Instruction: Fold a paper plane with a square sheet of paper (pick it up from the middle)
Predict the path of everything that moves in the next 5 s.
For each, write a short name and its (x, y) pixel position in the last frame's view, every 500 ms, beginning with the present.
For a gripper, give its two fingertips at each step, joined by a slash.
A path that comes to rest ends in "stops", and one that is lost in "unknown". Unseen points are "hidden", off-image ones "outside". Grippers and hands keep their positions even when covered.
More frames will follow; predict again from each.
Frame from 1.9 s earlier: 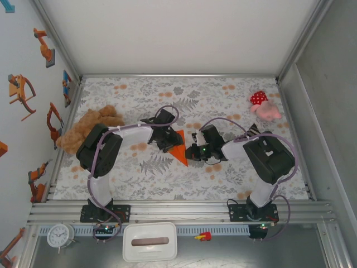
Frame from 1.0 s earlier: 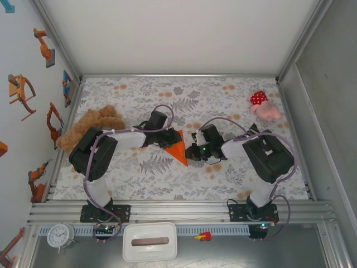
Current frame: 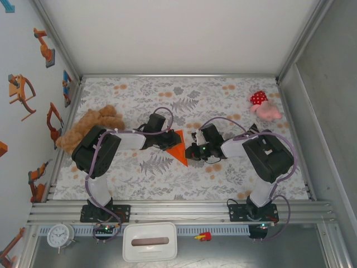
robot's right gripper: (184, 156)/(184, 156) (184, 156)/(184, 156) (184, 156)/(184, 156) (184, 156)/(184, 156) (185, 156)/(185, 156) (185, 156)/(185, 156) (186, 155)/(187, 155) (189, 152)/(192, 153) (184, 156)/(185, 157) (183, 159)/(184, 159) (183, 160)/(185, 160)

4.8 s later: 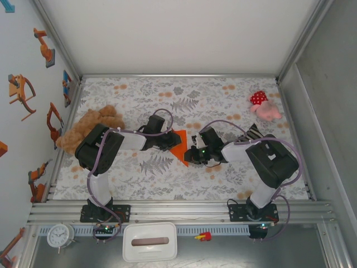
robot's right gripper: (183, 159)/(184, 160) (185, 161)/(186, 161) (186, 162)/(186, 162) (186, 162)/(186, 162) (188, 161)/(189, 161) (185, 152)/(185, 152) (184, 157)/(184, 157) (188, 163)/(188, 163) (193, 165)/(193, 165) (185, 156)/(185, 156) (186, 157)/(187, 157)

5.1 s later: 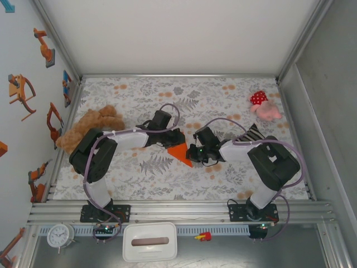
orange folded paper: (178, 147) (178, 147) (178, 147) (178, 147) (178, 146) (178, 146) (178, 146) (178, 146) (178, 145) (175, 138) (169, 122)
robot's left gripper: (184, 142)/(186, 142) (184, 151)/(185, 151) (178, 143)/(179, 143) (169, 133)/(170, 133) (158, 127)/(161, 124) (148, 139)/(158, 134) (143, 144)/(156, 136) (146, 143)/(158, 136) (149, 145)/(161, 138) (153, 143)/(164, 136) (163, 130)/(170, 126)
robot's right gripper: (187, 157)/(187, 157) (187, 157)/(187, 157) (187, 158)/(187, 158) (187, 158)/(187, 158) (185, 155)/(185, 155) (186, 141)/(194, 143) (185, 139)/(192, 140) (183, 136)/(187, 137) (181, 139)/(184, 139) (180, 130)/(180, 130) (176, 114)/(176, 114)

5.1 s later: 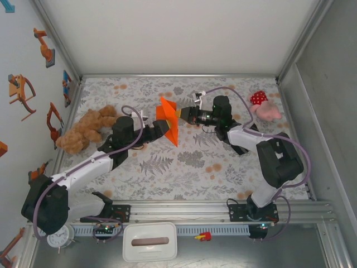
orange folded paper: (168, 119) (168, 116) (170, 116) (167, 117) (154, 122) (158, 128) (164, 134) (167, 137) (168, 139) stops
robot's left gripper: (164, 129)/(171, 126) (172, 123)/(176, 121) (173, 122)/(175, 121) (172, 125)/(173, 125) (162, 123)/(163, 123) (158, 131)/(160, 132) (162, 138)/(165, 140) (170, 140)/(176, 144) (174, 148)/(186, 152) (154, 139)/(169, 138) (156, 137)/(170, 136)
robot's right gripper: (175, 113)/(175, 113) (175, 110)/(175, 110) (176, 110)/(176, 110) (188, 107)/(188, 110) (205, 109)/(209, 111) (218, 117)/(223, 120) (221, 119)/(227, 121) (221, 120)/(226, 122) (220, 119)/(227, 123) (217, 120)/(224, 123) (216, 121)/(222, 125)

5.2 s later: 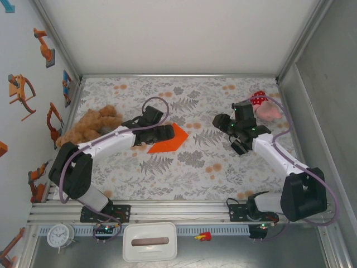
orange folded paper: (170, 140) (170, 140) (172, 139) (180, 142) (181, 142) (181, 142) (180, 141) (180, 142) (183, 141) (191, 141) (195, 140)
robot's left gripper: (157, 136)/(171, 134) (159, 142)/(173, 138) (162, 143)/(172, 139) (171, 149)/(178, 145) (171, 150)/(176, 144) (171, 150)/(176, 144) (171, 150)/(176, 144) (171, 150)/(176, 144) (167, 148)/(176, 141) (174, 142)/(187, 145) (184, 143)/(193, 153)
robot's right gripper: (215, 121)/(221, 124) (211, 122)/(218, 127) (208, 130)/(213, 134) (192, 148)/(198, 153) (188, 151)/(192, 155) (186, 150)/(189, 153) (184, 147)/(187, 149) (183, 144)/(185, 145) (185, 144)/(186, 144) (197, 140)/(197, 140) (200, 140)/(200, 140)

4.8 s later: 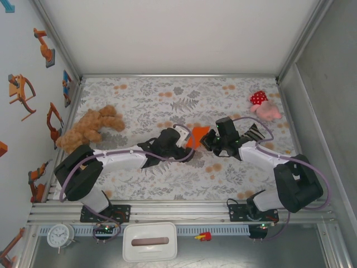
robot's left gripper: (182, 143)/(193, 151) (187, 143)/(194, 152) (190, 145)/(195, 152) (192, 148)/(194, 152) (191, 149)/(194, 152) (191, 149)/(193, 153) (191, 150)/(194, 153) (190, 151)/(194, 156) stops
robot's right gripper: (200, 142)/(200, 142) (201, 141)/(201, 141) (200, 144)/(200, 144) (201, 142)/(203, 145) (207, 138)/(212, 144) (202, 137)/(207, 144) (199, 142)/(202, 147) (201, 144)/(201, 145) (201, 144)/(201, 144) (200, 139)/(205, 145) (210, 135)/(214, 141)

